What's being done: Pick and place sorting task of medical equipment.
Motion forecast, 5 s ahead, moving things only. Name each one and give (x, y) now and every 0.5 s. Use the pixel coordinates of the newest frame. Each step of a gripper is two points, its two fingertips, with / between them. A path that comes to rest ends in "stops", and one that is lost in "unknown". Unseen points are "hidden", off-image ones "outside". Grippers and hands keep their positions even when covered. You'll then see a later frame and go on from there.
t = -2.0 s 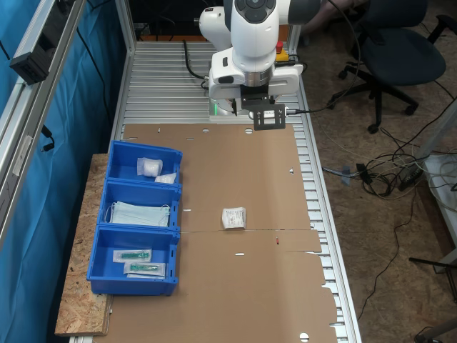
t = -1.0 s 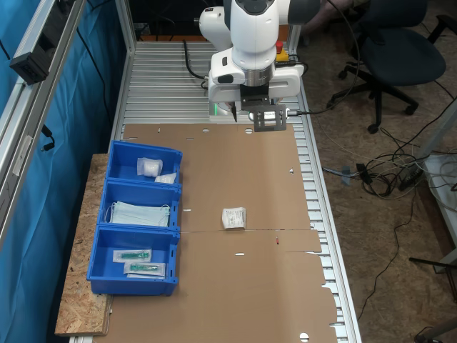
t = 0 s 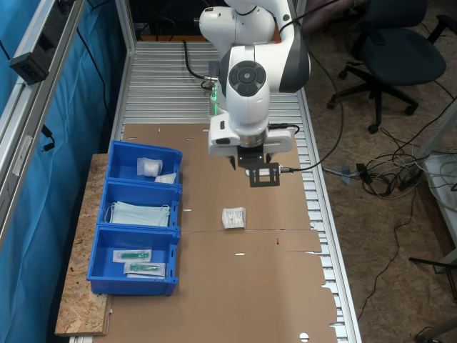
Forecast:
gripper: (235, 166)/(265, 165) (232, 186)/(260, 185) (231, 200)/(258, 200) (231, 210)/(256, 210) (225, 213)/(249, 214) (217, 213)/(241, 215) (219, 214)/(243, 215) (222, 214)/(246, 215) (222, 215)/(246, 216) (222, 218)/(246, 219) (222, 219)/(246, 221)

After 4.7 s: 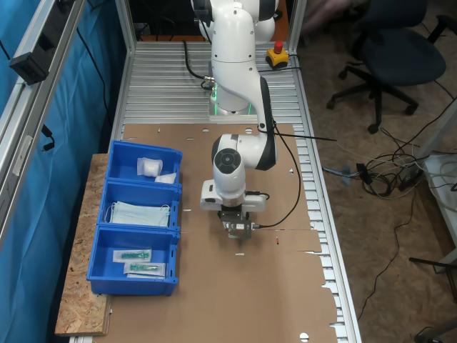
gripper: (222, 219)/(246, 220) (222, 219)/(246, 221) (222, 220)/(246, 221) (225, 220)/(242, 221) (232, 220)/(235, 220) (231, 219)/(235, 219) (227, 202)/(231, 203) (194, 170)/(198, 170) (160, 150)/(163, 152) (154, 152)/(157, 153) (154, 163)/(157, 165)

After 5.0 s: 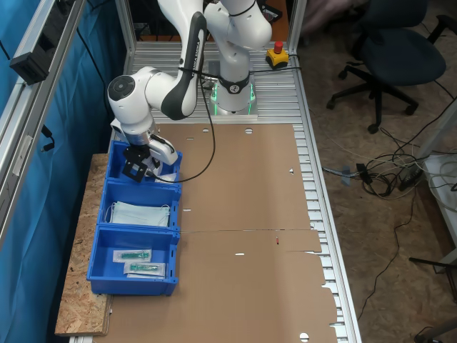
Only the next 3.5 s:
gripper: (154, 163)/(157, 165) (153, 171)/(156, 172) (151, 172)/(154, 174) (150, 173)/(153, 175) (145, 170)/(158, 177) (141, 168)/(160, 178) (147, 165)/(171, 174) (196, 156)/(228, 159)

